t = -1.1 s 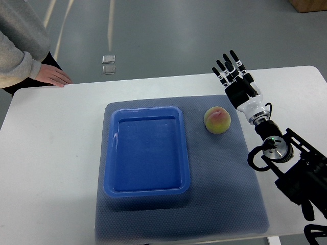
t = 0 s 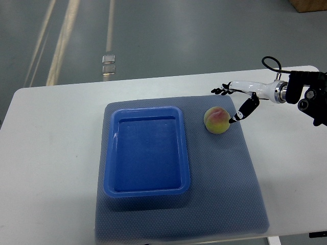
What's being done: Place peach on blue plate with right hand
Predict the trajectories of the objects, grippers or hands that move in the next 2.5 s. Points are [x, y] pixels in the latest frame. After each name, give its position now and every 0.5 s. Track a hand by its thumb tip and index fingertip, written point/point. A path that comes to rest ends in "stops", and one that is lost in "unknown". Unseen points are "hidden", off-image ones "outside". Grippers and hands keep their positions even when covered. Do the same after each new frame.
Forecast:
yellow-red peach: [217, 120] [191, 119] [165, 118] [139, 116] [138, 141] [141, 143]
right black-and-white robot hand: [230, 121]/[213, 91] [200, 124]/[183, 97] [169, 127]/[153, 103] [139, 130]/[123, 109] [143, 139]/[123, 111] [199, 89]/[186, 58]

